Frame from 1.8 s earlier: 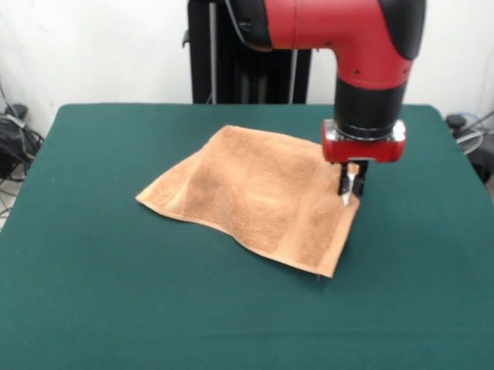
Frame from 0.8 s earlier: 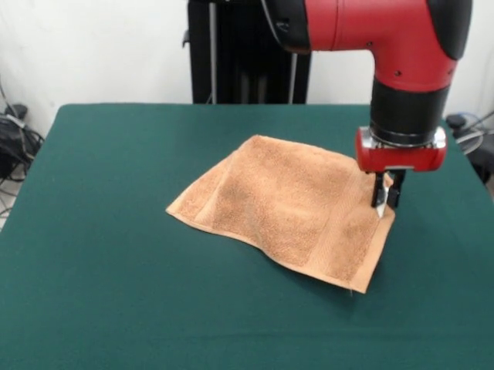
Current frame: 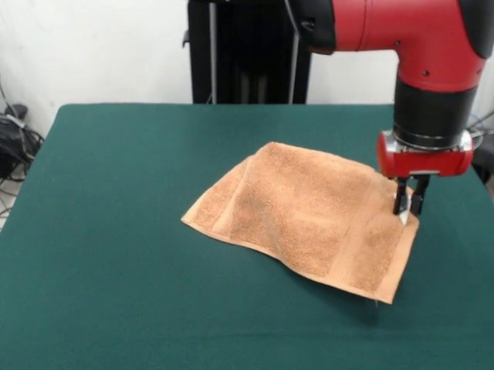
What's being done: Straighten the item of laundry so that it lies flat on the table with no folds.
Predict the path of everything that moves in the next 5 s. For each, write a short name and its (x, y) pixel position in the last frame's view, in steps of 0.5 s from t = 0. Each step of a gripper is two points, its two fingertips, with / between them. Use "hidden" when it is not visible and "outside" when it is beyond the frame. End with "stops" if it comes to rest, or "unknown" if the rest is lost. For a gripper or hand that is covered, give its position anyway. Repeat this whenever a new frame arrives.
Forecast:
orange towel: (310, 217) (330, 220) (343, 225) (330, 230) stops
gripper: (417, 216)/(417, 216) (438, 210)/(438, 210) (467, 207)/(436, 208) (463, 203)/(432, 203) (405, 193)/(372, 190) (335, 170)/(305, 165) (328, 162)/(299, 158) (324, 163)/(295, 159) (305, 165)/(276, 162) (293, 164)/(264, 162) (281, 158)/(253, 156)

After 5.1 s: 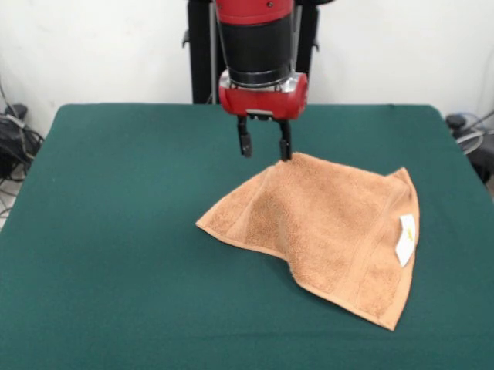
gripper: (284, 158)/(255, 156) (273, 155)/(244, 153) (260, 166)/(233, 164) (257, 171)/(230, 170) (266, 175)/(239, 174) (284, 186)/(257, 185) (284, 193)/(258, 193) (279, 201)/(254, 200) (280, 201)/(254, 200) (280, 201)/(254, 200) (265, 201)/(265, 201)

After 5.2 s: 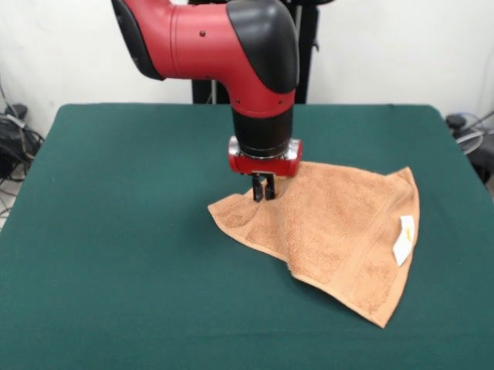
orange towel: (331, 231) (330, 231) (314, 226) (289, 217) (256, 203) (241, 204) (249, 217) (256, 220) (259, 222) (256, 220) (251, 217)
gripper: (265, 201)/(265, 201) (264, 198)/(264, 198) (241, 178)/(241, 178) (213, 155)/(213, 155) (188, 131)/(188, 131) (171, 137)/(171, 137) (181, 180)/(181, 180) (202, 202)/(192, 202) (219, 206)/(187, 207) (212, 204)/(181, 204) (211, 179)/(180, 179)

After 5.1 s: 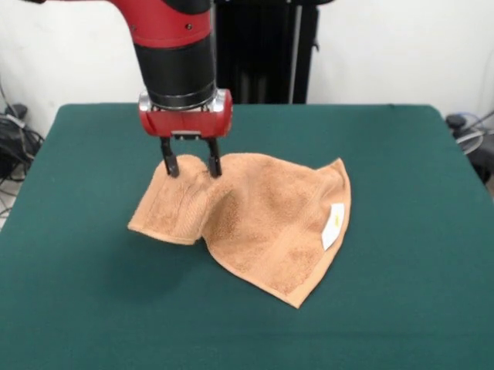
orange towel: (250, 216) (240, 215) stops
gripper: (213, 175)/(182, 175) (219, 161)/(189, 161) (225, 156)/(195, 157) (224, 151)/(194, 151) (236, 129)/(206, 128) (242, 115)/(212, 114) (240, 116)/(211, 114) (248, 114)/(218, 111) (245, 107)/(216, 103) (247, 107)/(218, 103) (260, 112)/(232, 108)

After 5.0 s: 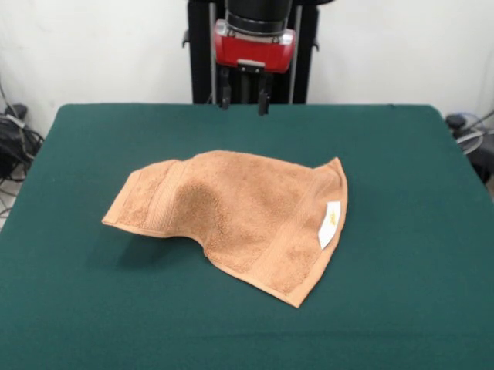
gripper: (260, 112)/(232, 108) (281, 116)/(253, 113) (307, 130)/(280, 128) (320, 143)/(294, 141) (325, 144)/(300, 142) (325, 147)/(300, 145) (327, 156)/(303, 154) (344, 153)/(320, 150) (366, 136)/(341, 133) (328, 149)/(304, 144) (323, 151)/(300, 146)

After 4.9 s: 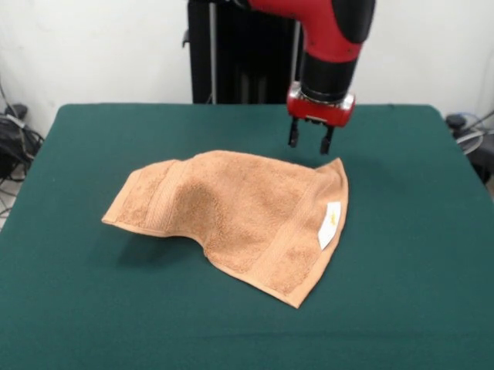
gripper: (320, 152)/(297, 147) (331, 149)/(308, 144) (334, 149)/(310, 145) (331, 150)/(307, 145) (342, 160)/(317, 155) (344, 166)/(319, 162) (335, 179)/(311, 175) (334, 180)/(310, 175) (329, 173)/(315, 170) (312, 169)/(312, 169) (322, 172)/(298, 165)

